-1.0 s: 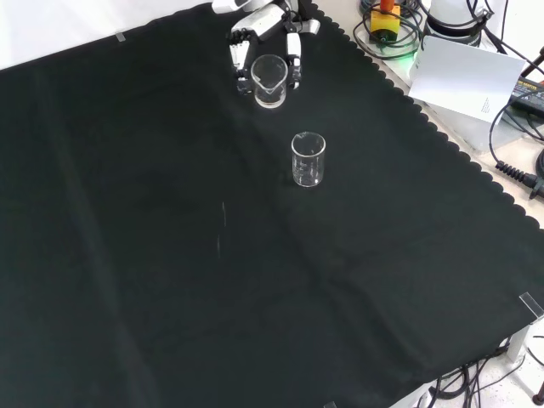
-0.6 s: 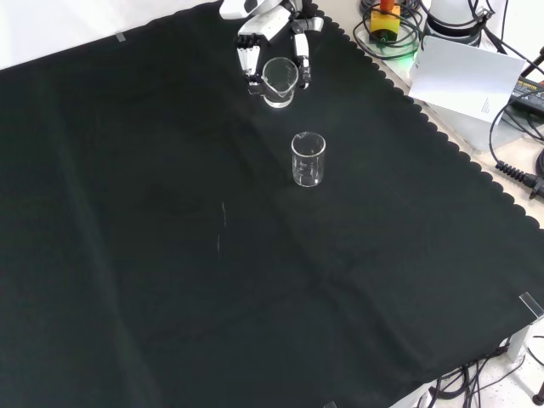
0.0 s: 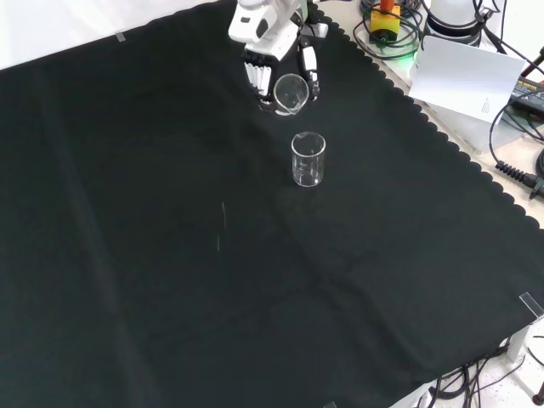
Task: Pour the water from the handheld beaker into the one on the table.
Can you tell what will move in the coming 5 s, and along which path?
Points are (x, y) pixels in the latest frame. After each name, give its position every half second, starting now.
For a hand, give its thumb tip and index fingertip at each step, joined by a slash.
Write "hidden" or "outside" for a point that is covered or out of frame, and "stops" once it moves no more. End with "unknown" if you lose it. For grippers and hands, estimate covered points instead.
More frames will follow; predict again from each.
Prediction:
clear glass beaker with spout: (289, 94) (296, 101) (305, 108) (302, 102) (298, 103) (298, 102) (299, 102) (302, 106) stops
white and black five-fingered robot hand: (313, 97)/(269, 110) (320, 104)/(275, 118) (329, 109)/(285, 127) (326, 104)/(280, 122) (321, 105)/(277, 123) (321, 105)/(277, 123) (322, 104)/(278, 122) (325, 106)/(281, 127) (328, 107)/(283, 131) stops

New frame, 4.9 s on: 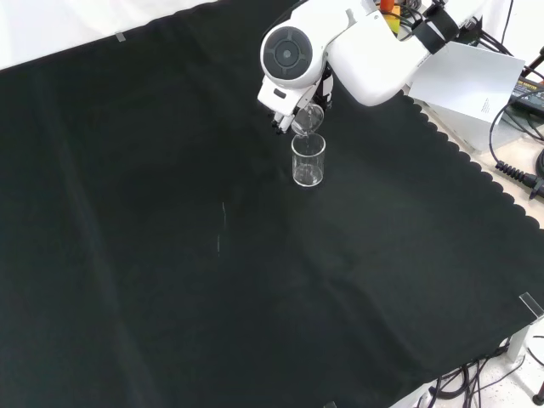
clear glass beaker with spout: (304, 110) (304, 110) (305, 111) (305, 112) (304, 112) (304, 113) (305, 113) (306, 111) (304, 110) (298, 103) (295, 99)
white and black five-fingered robot hand: (327, 108)/(282, 133) (327, 108)/(282, 134) (328, 109)/(283, 136) (328, 110)/(283, 136) (327, 111)/(282, 137) (327, 111)/(282, 138) (328, 111)/(282, 137) (329, 109)/(283, 135) (328, 108)/(281, 132) (323, 104)/(276, 123) (320, 101)/(273, 118)

